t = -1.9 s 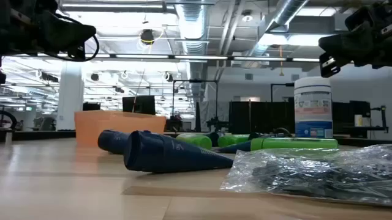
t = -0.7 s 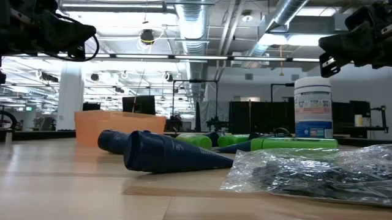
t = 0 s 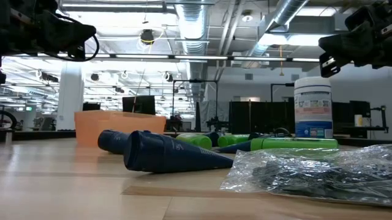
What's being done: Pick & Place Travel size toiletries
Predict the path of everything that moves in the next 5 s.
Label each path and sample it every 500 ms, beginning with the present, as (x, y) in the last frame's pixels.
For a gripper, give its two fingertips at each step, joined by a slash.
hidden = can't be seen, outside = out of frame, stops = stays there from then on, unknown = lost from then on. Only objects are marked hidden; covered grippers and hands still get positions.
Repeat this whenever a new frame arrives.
robot's left gripper: (95, 30)/(95, 30) (95, 30)/(95, 30) (95, 27)/(95, 27) (96, 10)/(96, 10) outside outside (170, 17)/(169, 12) (172, 57)/(165, 41) (172, 109)/(168, 98) (165, 136)/(161, 135) (166, 143)/(160, 145)

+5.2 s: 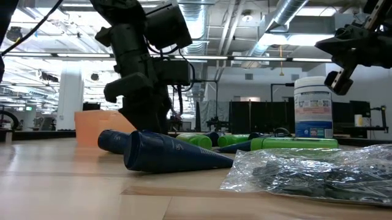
green travel bottle: hidden (130, 139) (134, 135) (145, 95) (141, 72) (124, 108) hidden hidden hidden hidden hidden
robot's left gripper: (166, 147)/(161, 150) (166, 148)/(164, 149) (168, 144)/(166, 145) (184, 84)/(184, 82) (157, 71)/(160, 71) (143, 110)/(146, 110) (141, 122)/(145, 123) (149, 105)/(159, 104) (177, 40)/(179, 30) (213, 42)/(206, 31) (219, 100)/(203, 97)

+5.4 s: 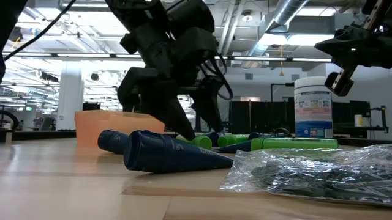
green travel bottle: (194, 142) (195, 142) (193, 142) (190, 142) (189, 104) (158, 101) (127, 99) (123, 108) (123, 111) (120, 117) hidden
robot's left gripper: (220, 132)/(195, 139) (217, 145)/(198, 155) (212, 151)/(199, 158) (208, 154)/(201, 158) (221, 101)/(218, 104) (180, 61)/(183, 61) (147, 98)/(151, 98) (140, 109)/(145, 108) (141, 111)/(146, 110) (142, 121)/(147, 121) (141, 124)/(147, 123)

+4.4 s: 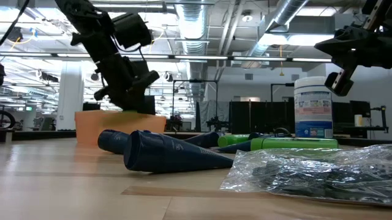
green travel bottle: (238, 141) (238, 141) (238, 141) (238, 141) (238, 141) (238, 141) (238, 141) (238, 141) (239, 126) (241, 111) (166, 81)
robot's left gripper: (141, 117)/(147, 117) (141, 124)/(147, 123) (144, 116)/(153, 114) (178, 44)/(187, 31) (217, 58)/(228, 50) (226, 116)/(239, 113) (221, 138)/(234, 140) (220, 143)/(232, 143) (223, 144)/(228, 144) (223, 114)/(228, 112) (150, 78)/(155, 77)

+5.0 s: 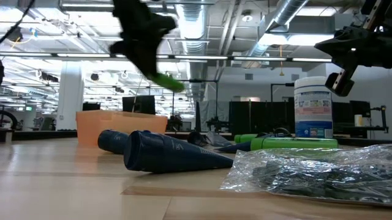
green travel bottle: (166, 81) (104, 98) (102, 115) hidden hidden hidden hidden hidden hidden hidden hidden
robot's left gripper: (150, 78)/(155, 77) (87, 91)/(93, 89) (87, 108)/(93, 108) (90, 109)/(98, 108) (100, 109)/(111, 108) (122, 76)/(132, 71) (124, 30)/(130, 19) (123, 28)/(128, 17) (121, 24)/(125, 11) stops
robot's right gripper: (315, 48)/(315, 48) (315, 48)/(315, 48) (315, 48)/(315, 48) (315, 48)/(315, 48) (315, 48)/(315, 48) (310, 46)/(310, 46) (294, 32)/(292, 47) (250, 69)/(255, 76) (236, 115)/(241, 116) (237, 133)/(240, 131) (239, 140)/(243, 139)

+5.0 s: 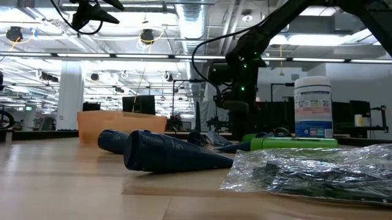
green travel bottle: (252, 139) (253, 134) (254, 128) (208, 46) hidden hidden hidden hidden hidden hidden hidden
robot's left gripper: (120, 23)/(125, 11) (120, 23)/(125, 11) (120, 23)/(125, 11) (125, 22)/(130, 7) (149, 13)/outside (160, 5)/outside outside outside outside outside outside
robot's right gripper: (239, 140)/(243, 139) (244, 145)/(247, 144) (231, 127)/(233, 127) (193, 33)/(195, 37) outside outside outside outside outside outside outside

